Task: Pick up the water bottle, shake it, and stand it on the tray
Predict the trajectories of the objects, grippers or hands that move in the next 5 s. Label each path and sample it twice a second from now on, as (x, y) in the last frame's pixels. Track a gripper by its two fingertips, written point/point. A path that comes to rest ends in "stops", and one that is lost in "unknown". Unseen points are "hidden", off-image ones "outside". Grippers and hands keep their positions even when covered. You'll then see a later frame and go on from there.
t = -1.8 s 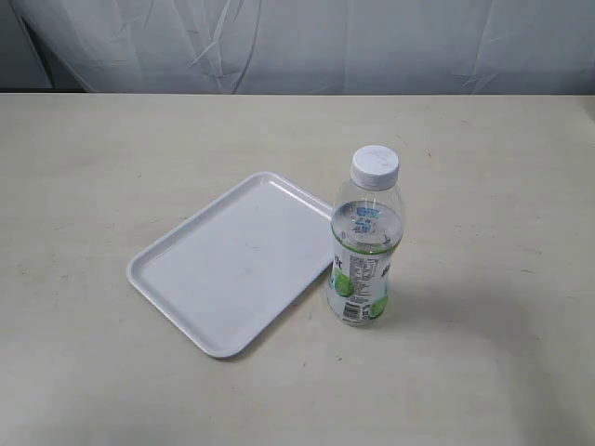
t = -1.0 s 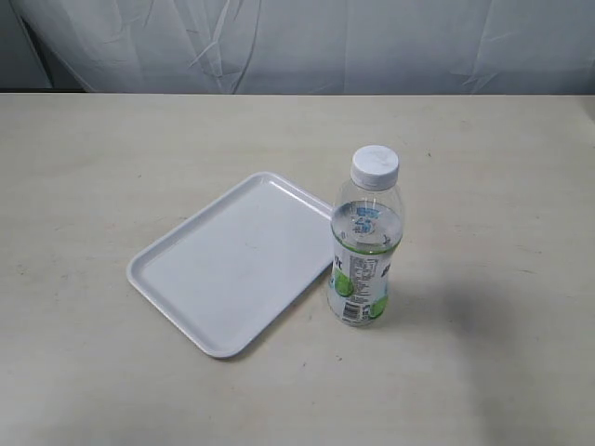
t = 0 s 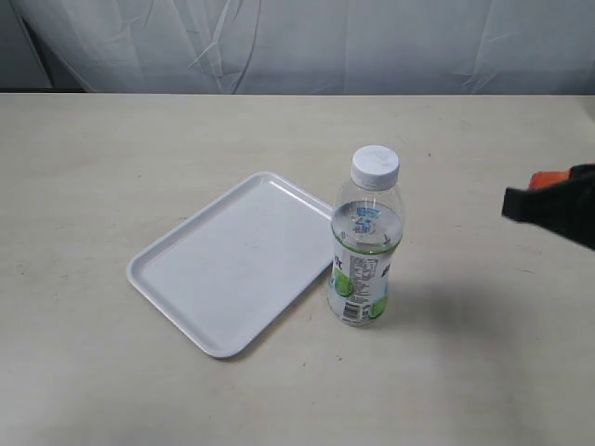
clear water bottle with white cap: (365, 238) (365, 238) (365, 238) (365, 238) (365, 238) (365, 235) (391, 211) (436, 175) (465, 148) (462, 149) (466, 153)
robot's right gripper: (540, 182)/(540, 182) (462, 255)/(462, 255) (397, 264)/(460, 250) (362, 287)/(417, 258) (345, 258)/(406, 225) (326, 251)/(385, 220) (315, 254)/(366, 237) (388, 161)/(456, 155) (387, 153)/(458, 136) (417, 113)/(489, 110) (394, 176)/(466, 145)

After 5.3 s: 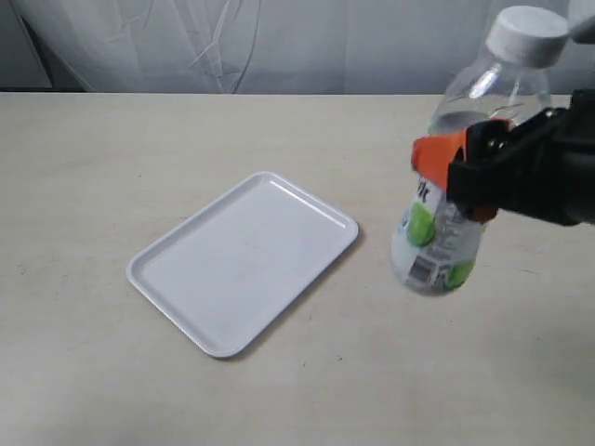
clear water bottle with white cap: (476, 153) (513, 176) (586, 58) (591, 39) (529, 162) (528, 133) (526, 95) (389, 104) (266, 154) (258, 181) (254, 182)
robot's right gripper: (412, 150)/(485, 136) (453, 152)/(531, 131) (549, 13)/outside outside outside (467, 92)/(551, 74) (491, 77)/(578, 61) (310, 94)/(377, 67) (219, 162)/(266, 122) (232, 179)/(279, 153) (220, 169)/(281, 141)

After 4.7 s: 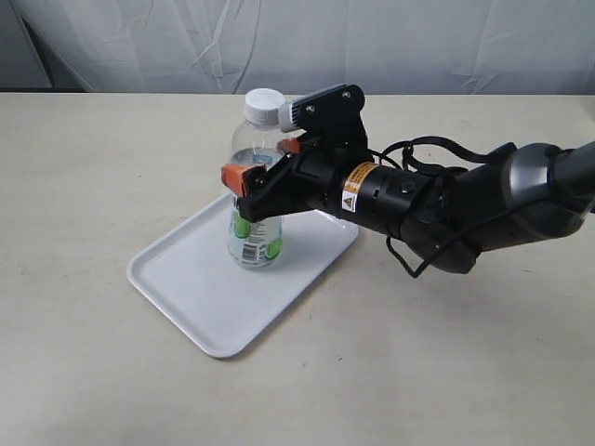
clear water bottle with white cap: (259, 181) (250, 183) stops
robot's right gripper: (226, 174)/(281, 147) (218, 170)/(279, 149) (212, 206)/(270, 178) (225, 233)/(281, 201) (341, 203)/(341, 203) (462, 193)/(462, 193) outside outside outside stops

